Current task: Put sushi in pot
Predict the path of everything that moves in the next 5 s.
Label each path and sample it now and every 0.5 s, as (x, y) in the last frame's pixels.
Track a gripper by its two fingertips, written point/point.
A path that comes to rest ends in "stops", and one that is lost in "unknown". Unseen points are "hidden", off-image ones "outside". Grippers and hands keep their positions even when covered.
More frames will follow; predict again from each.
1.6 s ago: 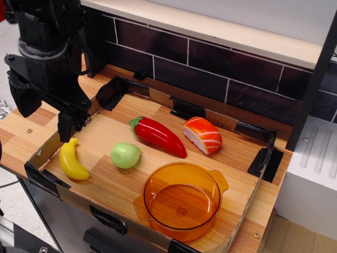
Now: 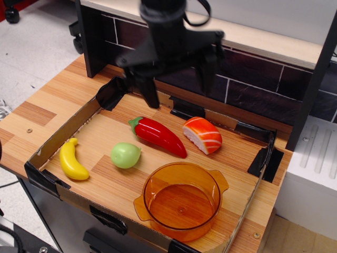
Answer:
salmon sushi: (203, 135) (203, 135) (203, 135) (203, 135) (206, 135) (204, 144) (197, 159) (190, 181) (187, 198) (184, 206) (176, 206)
black robot gripper: (155, 107)/(207, 94) (177, 128)/(219, 109) (184, 138)/(220, 120) (189, 146)/(222, 129) (195, 148)/(224, 134) (193, 156)/(221, 144) (182, 172)/(216, 160) (171, 194)/(211, 184) (168, 211)/(207, 202) (165, 219)/(205, 209) (157, 217)/(211, 205)

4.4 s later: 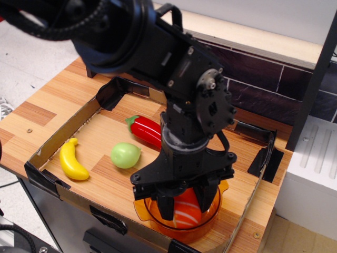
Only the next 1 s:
salmon sushi: (186, 206) (178, 206) (172, 205)
black robot gripper: (167, 219)/(204, 210) (159, 217)/(210, 206) (160, 176)/(218, 158)

